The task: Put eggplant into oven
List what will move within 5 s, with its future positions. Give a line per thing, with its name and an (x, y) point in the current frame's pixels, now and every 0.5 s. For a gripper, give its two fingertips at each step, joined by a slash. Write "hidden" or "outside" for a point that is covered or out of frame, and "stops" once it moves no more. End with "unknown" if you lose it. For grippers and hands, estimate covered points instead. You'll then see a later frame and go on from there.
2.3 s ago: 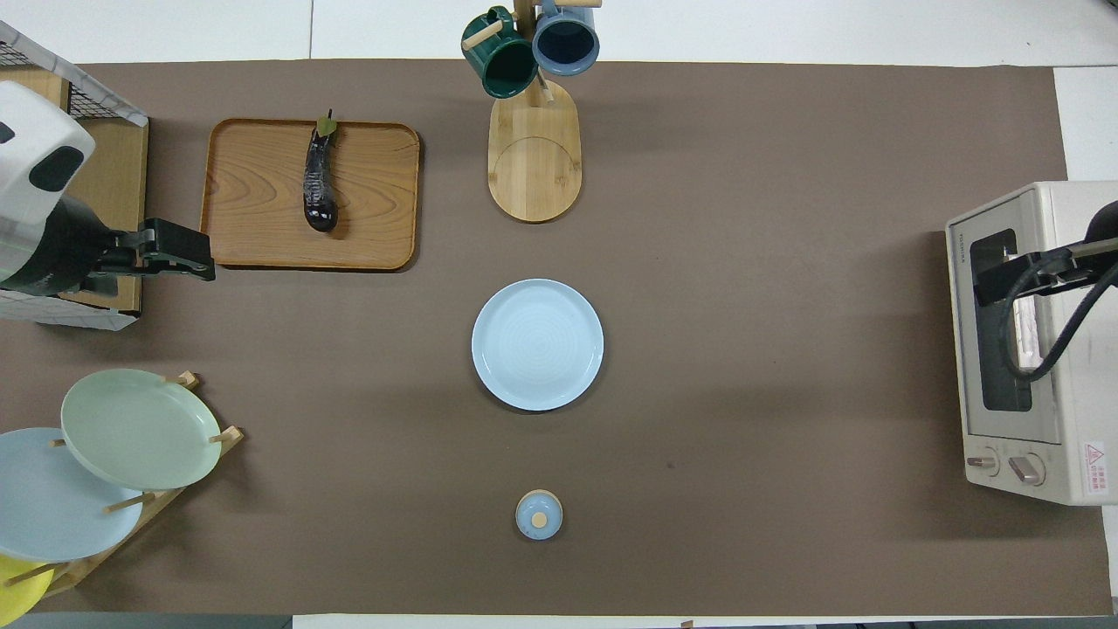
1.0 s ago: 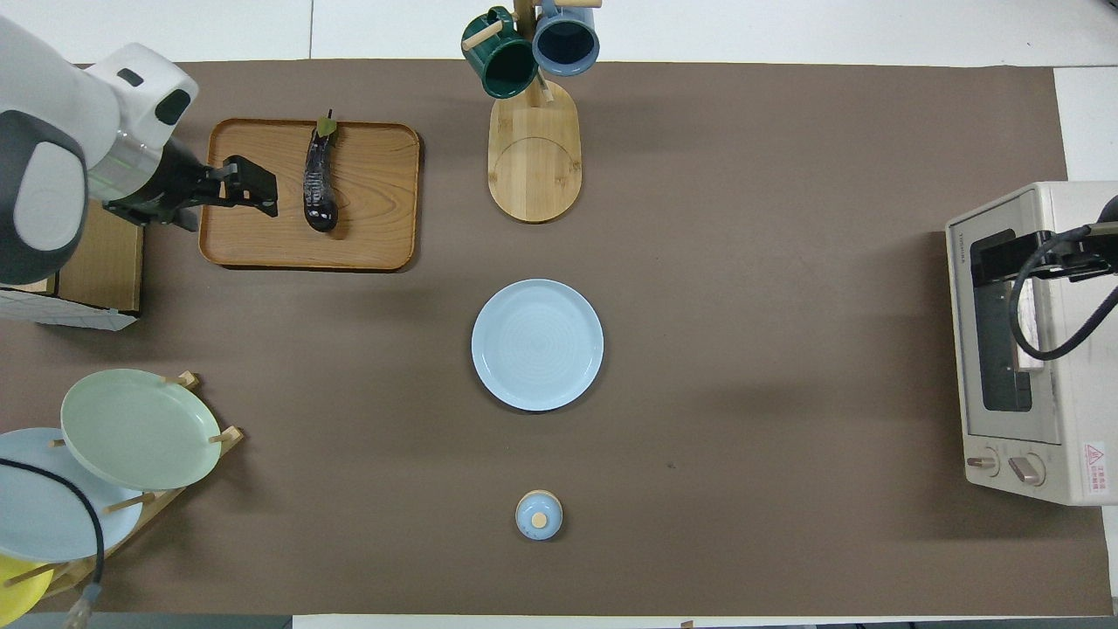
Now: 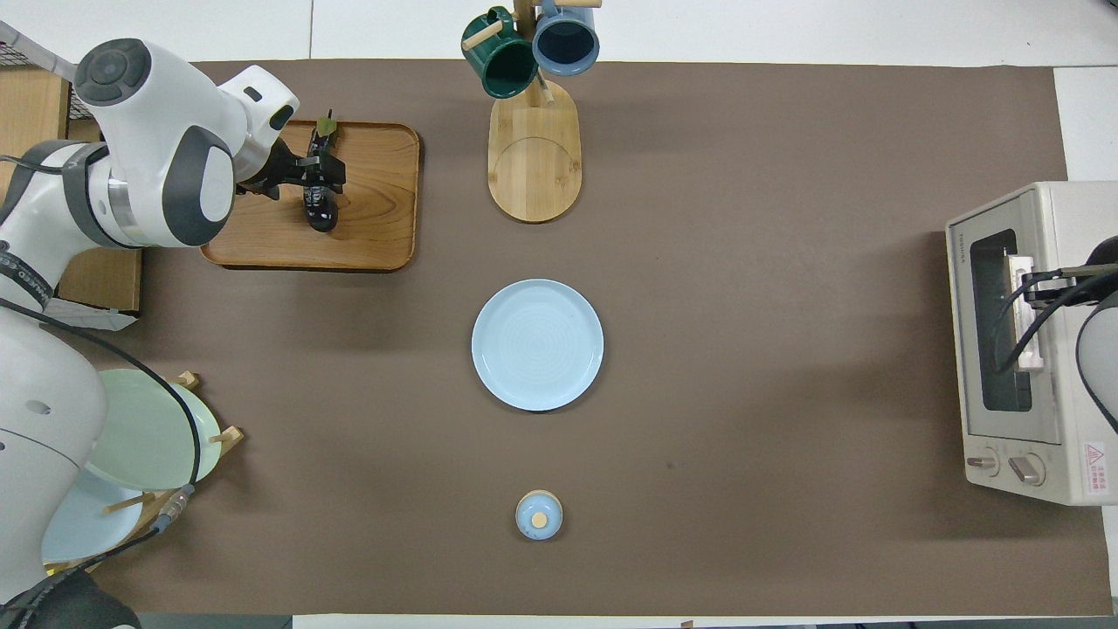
dark purple eggplant: (320, 175) (320, 175) (324, 176) (358, 197) (442, 248) (508, 299) (531, 330) stops
toaster oven door with glass window: (1004, 318) (1004, 318) (1004, 318) (986, 318) (958, 320) (927, 324) (906, 327) stops
robot's left gripper: (334, 182)/(276, 189) (346, 196)/(294, 201) (335, 198)/(310, 201) (346, 202)/(316, 206) (458, 275)/(428, 278) (521, 320)/(493, 323) (545, 350)/(518, 353) (544, 349)/(513, 353) (527, 327)/(462, 334) (353, 245)/(279, 254) (252, 254)/(170, 265)
robot's right gripper: (1039, 298)/(1038, 298) (1029, 304)/(1028, 304) (1022, 316)/(1021, 316) (1010, 319)/(1009, 319) (935, 315)/(934, 315) (872, 315)/(872, 315) (837, 318)/(837, 319) (831, 315)/(831, 315) (794, 294)/(794, 294) (715, 279)/(700, 281) (544, 313)/(525, 314)

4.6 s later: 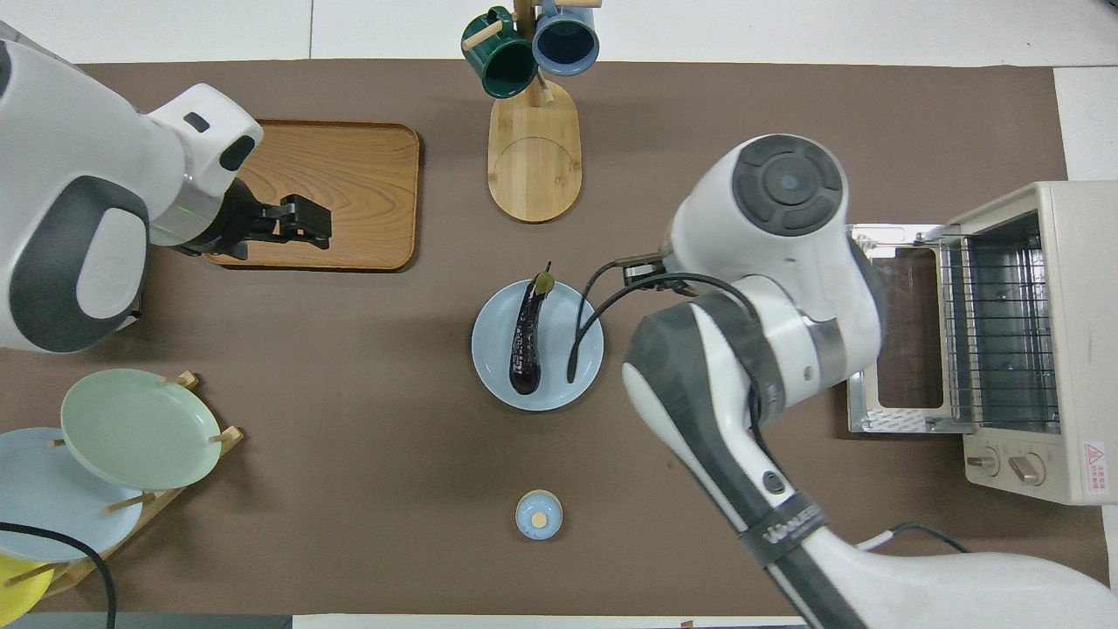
dark purple eggplant: (528, 334) (528, 334) (528, 334) (528, 334) (530, 333) (538, 334) (555, 340) (584, 332) (698, 294) (809, 266) hidden
light blue plate: (538, 344) (538, 344) (538, 344) (538, 344) (539, 344) (542, 345) (556, 349) (588, 340) (702, 302) (812, 274) hidden
robot's left gripper: (319, 236)/(244, 247) (243, 264)/(158, 275) (234, 275)/(146, 285) (212, 285)/(121, 292) (194, 270)/(104, 276) (187, 288)/(95, 294) stops
robot's right gripper: (672, 280)/(657, 282) (514, 318)/(496, 319) (469, 335)/(451, 336) (491, 348)/(475, 351) (485, 357)/(468, 361) (489, 362)/(477, 366) (488, 371)/(487, 371) (522, 366)/(520, 367) (621, 293)/(619, 293) (770, 288)/(767, 288) (880, 315)/(878, 315)

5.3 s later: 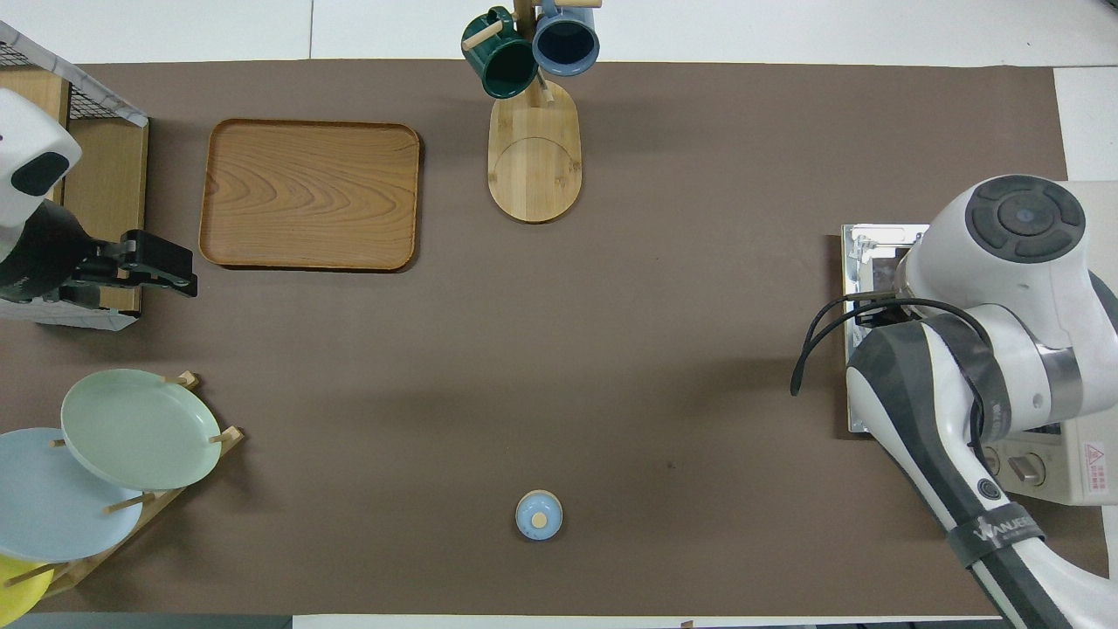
robot's right gripper: (898, 324)/(896, 324) (942, 322)/(940, 322) (943, 320)/(941, 320) (947, 323)/(945, 324) (954, 327)/(941, 329) (954, 306)/(942, 308) (853, 276)/(853, 276) (813, 290)/(812, 290) (817, 300)/(816, 300) (833, 304)/(833, 304) (863, 286)/(863, 286)

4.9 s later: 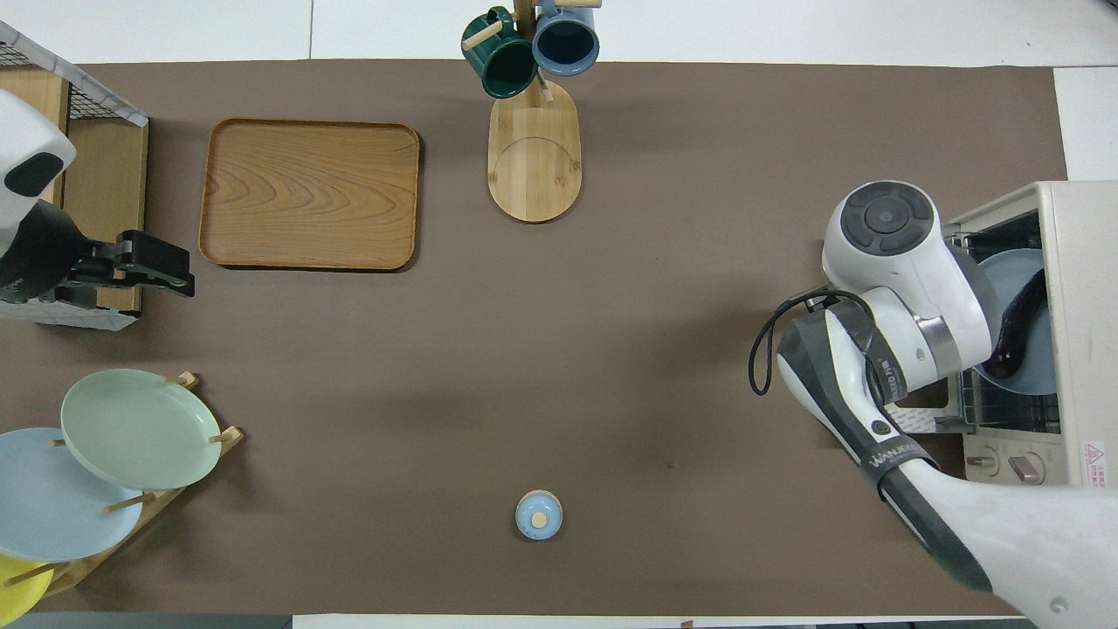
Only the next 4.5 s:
light blue plate: (1020, 321) (1045, 323) hidden hidden (1057, 323) stops
toaster oven door with glass window: (907, 327) (958, 320) (996, 318) stops
robot's right gripper: (850, 295)/(850, 295) (927, 272)/(926, 272) (981, 269)/(980, 269) (1009, 292)/(1007, 292) (1017, 270)/(973, 279) (1051, 265)/(967, 283) (1067, 270)/(980, 289) stops

